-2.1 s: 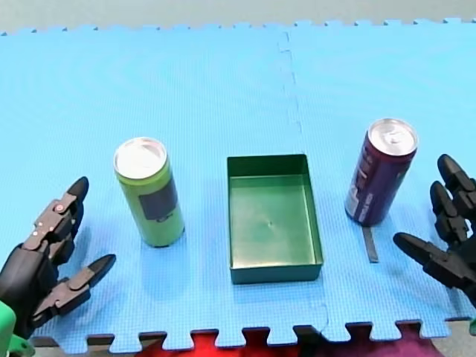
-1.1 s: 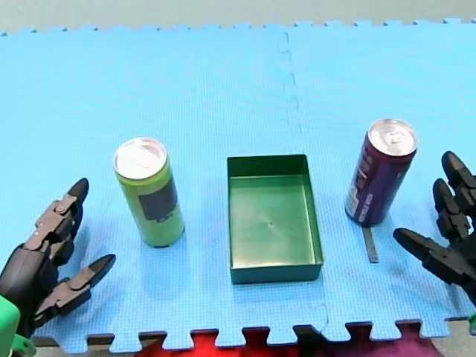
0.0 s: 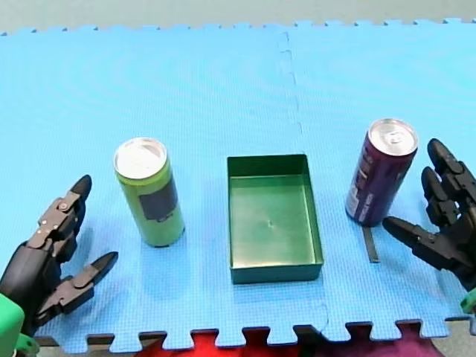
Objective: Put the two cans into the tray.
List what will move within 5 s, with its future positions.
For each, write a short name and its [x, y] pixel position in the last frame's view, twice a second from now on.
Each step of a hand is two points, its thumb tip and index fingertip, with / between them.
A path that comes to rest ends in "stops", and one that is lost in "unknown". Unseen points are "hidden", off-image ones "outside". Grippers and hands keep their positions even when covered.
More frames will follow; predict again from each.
right robot hand: [385, 221]/[432, 141] [385, 218]/[431, 138] [381, 215]/[426, 133] [373, 206]/[418, 126] [370, 204]/[415, 124] [365, 204]/[410, 124] [362, 202]/[407, 122] [360, 199]/[404, 120] [358, 194]/[401, 115] stops

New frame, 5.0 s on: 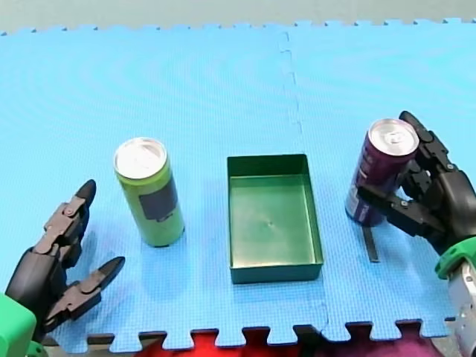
left robot hand: [123, 258]/[93, 181] [122, 259]/[92, 182] [120, 259]/[90, 182] [118, 259]/[90, 183] [117, 258]/[89, 183] [117, 257]/[89, 182] [116, 257]/[88, 182] [116, 257]/[88, 182] [112, 256]/[85, 181] stops
right robot hand: [358, 190]/[402, 112] [359, 190]/[403, 113] [358, 187]/[402, 111] [356, 184]/[398, 108] [354, 184]/[396, 107] [352, 183]/[394, 106] [351, 183]/[391, 109] [346, 195]/[371, 128] [344, 197]/[370, 129] [344, 196]/[371, 128] [339, 189]/[369, 123]

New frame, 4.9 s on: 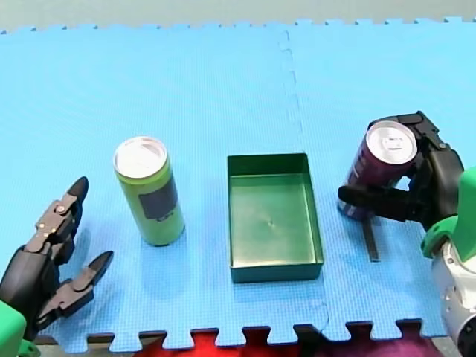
purple can: [377, 170] [378, 152] [375, 144] [362, 122] [352, 107] [336, 104] [314, 108] [304, 112] [294, 122] [292, 131] [291, 143]
left robot hand: [112, 252]/[85, 178] [113, 253]/[86, 179] [116, 256]/[90, 182] [121, 256]/[95, 182] [123, 253]/[97, 180] [121, 251]/[94, 179] [120, 250]/[91, 178] [121, 249]/[91, 177] [123, 249]/[91, 177] [122, 251]/[90, 178] [118, 253]/[87, 180]
right robot hand: [339, 192]/[368, 126] [338, 174]/[372, 110] [335, 166]/[369, 100] [323, 145]/[354, 76] [311, 132]/[343, 60] [294, 129]/[324, 57] [272, 133]/[298, 61] [262, 137]/[287, 65] [252, 146]/[278, 74] [251, 154]/[276, 83] [250, 166]/[274, 96]

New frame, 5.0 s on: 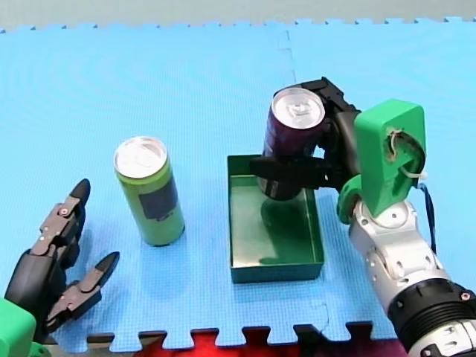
purple can: [291, 143] [292, 150] [296, 155] [297, 159] [297, 163] [297, 165] [296, 165] [297, 165] [295, 163] [287, 158] [287, 158]
left robot hand: [118, 253]/[87, 180] [116, 255]/[85, 182] [115, 255]/[83, 181] [115, 254]/[83, 180] [114, 253]/[84, 180] [113, 252]/[83, 178] [111, 250]/[82, 175] stops
right robot hand: [250, 165]/[274, 96] [251, 172]/[274, 103] [255, 177]/[279, 109] [258, 181]/[281, 114] [258, 185]/[281, 118] [258, 187]/[280, 120] [257, 187]/[280, 120] [258, 186]/[280, 120] [259, 179]/[282, 112] [263, 172]/[299, 85] [263, 172]/[300, 84]

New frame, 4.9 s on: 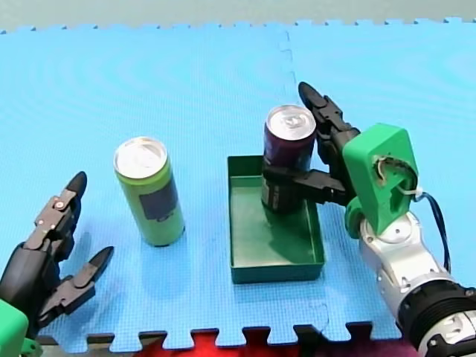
left robot hand: [112, 248]/[84, 173] [111, 247]/[83, 173] [108, 246]/[81, 173] [105, 244]/[79, 172] [100, 243]/[74, 171] [94, 242]/[69, 170] [93, 240]/[63, 166] [115, 249]/[74, 161] [135, 252]/[88, 155] [149, 245]/[104, 147] [159, 238]/[112, 140]
right robot hand: [263, 172]/[300, 83] [273, 178]/[302, 88] [293, 187]/[308, 94] [308, 192]/[316, 97] [330, 200]/[341, 105] [353, 209]/[369, 114] [361, 214]/[379, 118] [358, 217]/[380, 119] [358, 217]/[382, 119] [358, 215]/[385, 117] [357, 214]/[386, 116]

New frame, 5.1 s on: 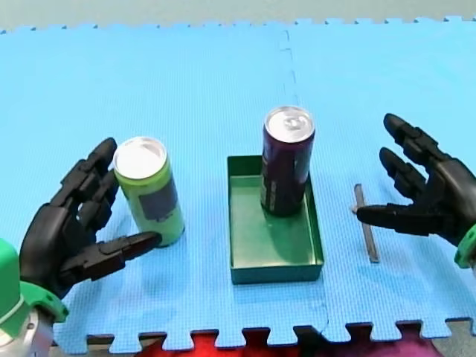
green can: [150, 192] [150, 192] [150, 192] [150, 192] [150, 192] [150, 192] [150, 192] [153, 193] [165, 198] [173, 200] [174, 198]
left robot hand: [161, 237]/[113, 139] [165, 231]/[118, 132] [168, 227]/[123, 129] [173, 219]/[129, 122] [174, 213]/[129, 118] [175, 205]/[129, 109] [177, 202]/[133, 106] [180, 208]/[147, 112] [185, 217]/[169, 125] [192, 223]/[180, 150] [194, 222]/[178, 150]
right robot hand: [357, 213]/[386, 115] [357, 212]/[386, 114] [357, 210]/[388, 112] [358, 212]/[390, 111] [360, 212]/[391, 110] [361, 210]/[394, 108] [363, 212]/[396, 109] [366, 208]/[401, 106] [367, 204]/[404, 103] [368, 199]/[407, 98] [370, 199]/[409, 98]

